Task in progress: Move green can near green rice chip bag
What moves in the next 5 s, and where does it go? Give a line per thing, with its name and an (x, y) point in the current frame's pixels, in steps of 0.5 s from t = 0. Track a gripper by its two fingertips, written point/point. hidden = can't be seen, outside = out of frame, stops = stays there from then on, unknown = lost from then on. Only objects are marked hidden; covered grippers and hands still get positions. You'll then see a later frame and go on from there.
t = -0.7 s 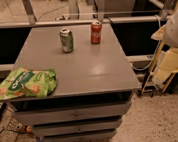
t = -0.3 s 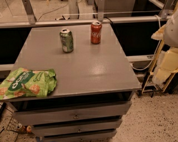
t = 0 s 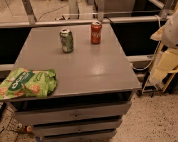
green soda can: (67, 41) (67, 41) (67, 41) (67, 41) (67, 41) (67, 41) (67, 41) (67, 41) (65, 41) (63, 43) (61, 44)
robot gripper: (153, 82)/(151, 38) (126, 61)/(128, 24) (108, 51)/(112, 18) (94, 45)/(99, 14) (84, 44)/(89, 14) (75, 45)/(79, 16) (68, 47)/(70, 21) (64, 48)/(67, 23) (61, 46)/(62, 28) (58, 44)/(58, 32) (56, 45)/(56, 32)

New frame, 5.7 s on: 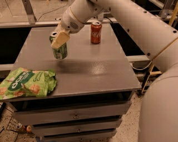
green soda can: (59, 45) (55, 55) (52, 61) (52, 65) (52, 66) stops
robot gripper: (54, 47)/(54, 33) (49, 57)/(49, 42) (46, 64)/(47, 49) (45, 68)/(46, 52) (45, 68)/(46, 53) (44, 69)/(45, 53) (43, 70)/(45, 53) (42, 74)/(46, 52) (42, 80)/(50, 46) (51, 80)/(58, 44) (70, 76)/(76, 41)

